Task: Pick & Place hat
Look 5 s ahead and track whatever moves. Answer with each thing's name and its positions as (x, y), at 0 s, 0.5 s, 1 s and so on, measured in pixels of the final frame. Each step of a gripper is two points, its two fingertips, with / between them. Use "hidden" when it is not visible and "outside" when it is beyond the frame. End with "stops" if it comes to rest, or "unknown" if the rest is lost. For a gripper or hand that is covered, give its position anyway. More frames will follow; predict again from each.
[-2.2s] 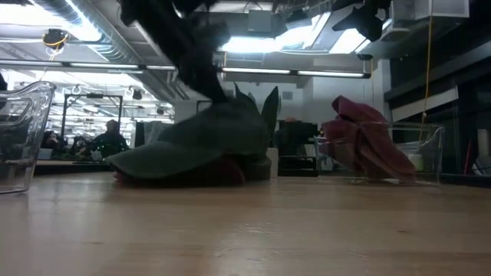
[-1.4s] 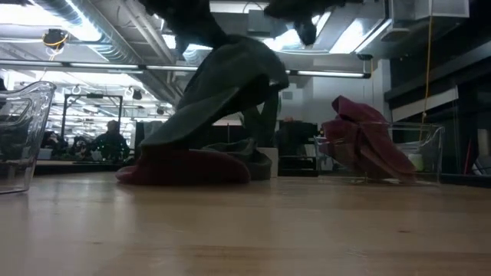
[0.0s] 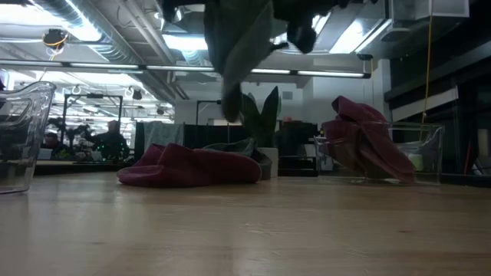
green baseball cap: (239, 43) (230, 53) (224, 64) (225, 66) (230, 63) (240, 51) (250, 49) (260, 48) (270, 46) (271, 43) (270, 40)
robot's left gripper: (217, 3)/(218, 1) (205, 8)/(207, 6) (213, 17)/(214, 14) (222, 14)/(224, 10) (224, 8)/(226, 5) outside outside outside outside outside outside
robot's right gripper: (260, 17)/(260, 19) outside outside outside/(238, 14) outside/(238, 13) (236, 4)/(235, 7) outside outside outside outside outside

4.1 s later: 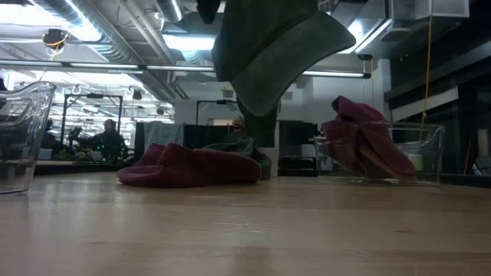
green baseball cap: (272, 46) (271, 42) (270, 39) (269, 35) (232, 25) (189, 7) hidden hidden hidden hidden hidden
robot's right gripper: outside outside outside outside outside (290, 1)/(284, 20) (297, 18)/(295, 35) (297, 11)/(299, 32) (322, 25)/(323, 45) (323, 27)/(321, 46) (331, 43)/(327, 60)

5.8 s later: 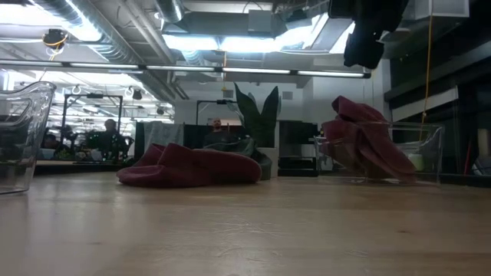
green baseball cap: hidden hidden hidden (107, 9) (146, 31) (174, 37) (167, 37) (150, 29) hidden hidden hidden
robot's right gripper: (339, 50)/(335, 66) (340, 50)/(335, 66) (339, 50)/(334, 65) (342, 42)/(336, 59) outside/(316, 20) outside outside/(178, 18) (230, 33)/(225, 49) (278, 11)/(269, 25) (279, 7)/(271, 21) (281, 8)/(272, 21)

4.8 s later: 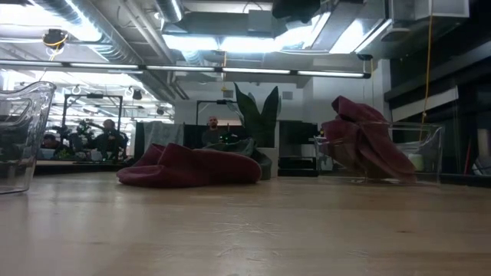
green baseball cap: hidden hidden hidden (11, 37) hidden hidden hidden hidden hidden hidden (18, 111)
clear plastic bin: (20, 138) (20, 138) (20, 138) (20, 138) (20, 138) (20, 138) (20, 138) (20, 138) (20, 138) (20, 138) (44, 138)
robot's left gripper: outside outside outside outside outside outside outside outside (42, 24)/(42, 24) (24, 100)/(24, 100) (71, 151)/(71, 151)
robot's right gripper: (280, 7)/(272, 21) (288, 15)/(278, 27) (283, 15)/(274, 27) (280, 19)/(272, 30) (280, 19)/(272, 30) (277, 16)/(269, 27) (276, 14)/(269, 26) (274, 15)/(268, 27) (273, 17)/(270, 30) outside/(287, 6) outside

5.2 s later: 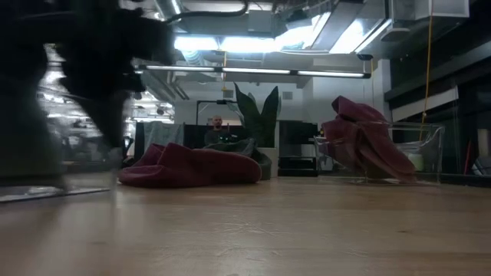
green baseball cap: (18, 111) (108, 98) (180, 88) (180, 88) (185, 89) (211, 92) (322, 103) stops
clear plastic bin: (54, 138) (131, 134) (193, 130) (193, 130) (201, 131) (242, 132) (318, 136) stops
green baseball cap: (14, 142) (91, 133) (153, 126) (153, 126) (159, 127) (188, 132) (299, 142) stops
robot's left gripper: (126, 147)/(126, 147) (238, 138)/(238, 138) (278, 113)/(278, 113) (282, 21)/(282, 21) (130, 41)/(130, 41) (172, 124)/(172, 124) (268, 97)/(268, 97) outside outside (143, 33)/(142, 33) (134, 52)/(134, 51)
robot's right gripper: outside outside outside outside outside outside outside outside outside outside/(299, 2) (277, 7)/(285, 21)

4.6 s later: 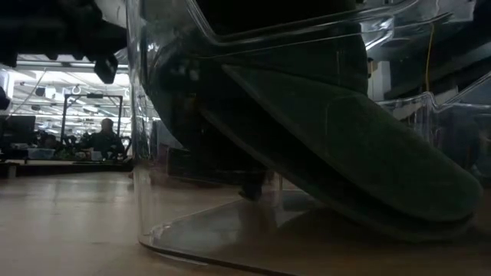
clear plastic bin: (318, 136) (318, 136) (318, 136) (318, 136) (318, 136) (318, 136) (318, 136) (318, 136) (318, 136) (321, 136) (330, 135)
robot's left gripper: (140, 38)/(139, 37) (133, 53)/(133, 53) (132, 73)/(132, 73) stops
robot's right gripper: outside/(296, 8) (276, 8)/(284, 22) (277, 8)/(284, 22) (247, 23)/(253, 34) (235, 59)/(236, 65) (228, 89)/(217, 93) (218, 133)/(212, 132) (217, 122)/(225, 129) (199, 111)/(206, 120) (215, 143)/(212, 148) (215, 159)/(212, 160)

